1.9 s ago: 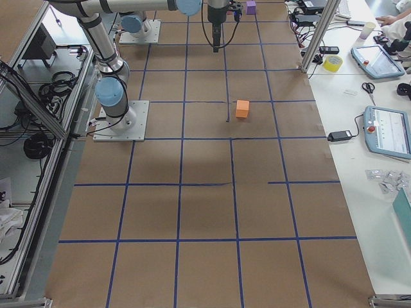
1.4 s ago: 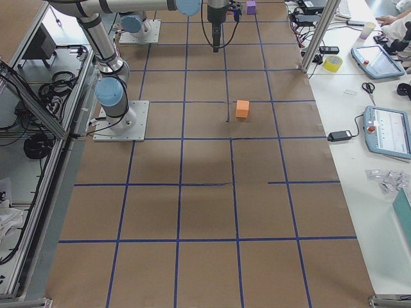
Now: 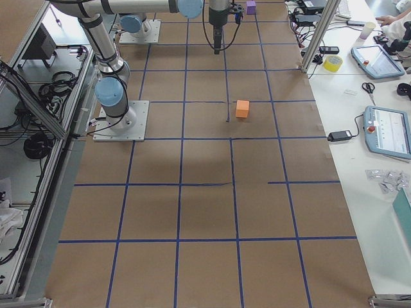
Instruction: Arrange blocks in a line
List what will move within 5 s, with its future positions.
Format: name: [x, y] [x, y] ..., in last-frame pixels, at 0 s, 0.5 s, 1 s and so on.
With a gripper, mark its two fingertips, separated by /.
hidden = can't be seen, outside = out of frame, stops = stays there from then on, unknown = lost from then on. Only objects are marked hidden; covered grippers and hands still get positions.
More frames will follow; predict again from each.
orange block: [242, 109] [242, 109] [242, 109] [242, 109] [242, 109] [242, 109] [242, 109] [242, 108] [242, 107] [243, 98] [245, 79]
robot's right gripper: [217, 42]/[217, 54] [218, 44]/[218, 56] [221, 52]/[220, 64] [229, 60]/[229, 73] [240, 73]/[240, 86] [243, 88]/[243, 101] [245, 96]/[244, 109] [243, 101]/[242, 113] [241, 103]/[240, 114] [243, 95]/[243, 103] [246, 71]/[246, 79]

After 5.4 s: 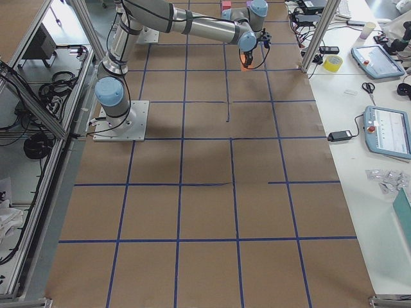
robot's left gripper: outside outside outside outside outside outside outside [230, 7]/[232, 16] [236, 34]/[238, 43] [239, 46]/[240, 56] [244, 51]/[244, 61]
robot's right gripper: [244, 60]/[245, 67] [241, 57]/[242, 64] [241, 58]/[241, 64] [241, 55]/[242, 64] [244, 43]/[245, 54] [245, 40]/[247, 51] [240, 52]/[243, 65] [230, 49]/[232, 62] [231, 45]/[230, 58] stops

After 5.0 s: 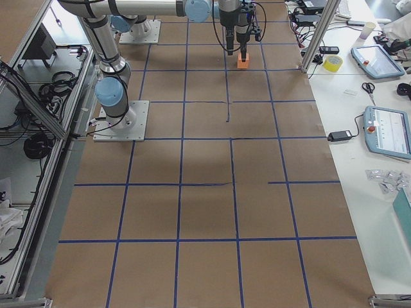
orange block: [243, 61] [243, 61] [243, 61] [243, 59] [245, 52] [247, 47] hidden hidden hidden hidden hidden
robot's left gripper: [244, 51]/[244, 61] [244, 51]/[243, 61] [243, 52]/[242, 63] [242, 55]/[242, 65] [243, 56]/[243, 62] [246, 40]/[246, 46] [244, 11]/[246, 16] outside/[238, 1] outside outside/[238, 3] [239, 1]/[239, 5]
robot's right gripper: [230, 42]/[230, 55] [231, 42]/[231, 54] [232, 43]/[232, 55] [234, 44]/[233, 56] [238, 45]/[237, 58] stops

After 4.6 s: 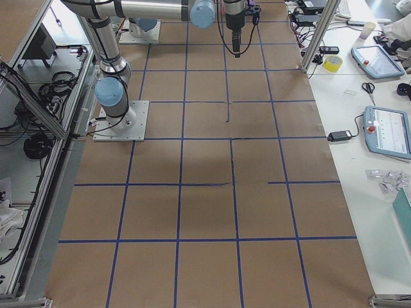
robot's left gripper: outside/[238, 3] [239, 2]/[239, 6] [239, 2]/[239, 6] [238, 2]/[240, 7] [239, 3]/[240, 7] [239, 4]/[240, 8] [239, 7]/[240, 11] [238, 9]/[238, 13] [239, 5]/[239, 12] [240, 1]/[240, 8] outside

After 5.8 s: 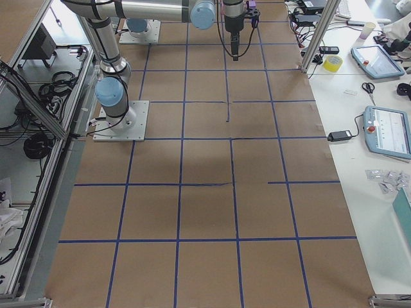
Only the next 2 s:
robot's right gripper: [237, 49]/[236, 60] [231, 48]/[230, 60] [221, 42]/[221, 55] [214, 36]/[213, 49] [213, 37]/[212, 51]

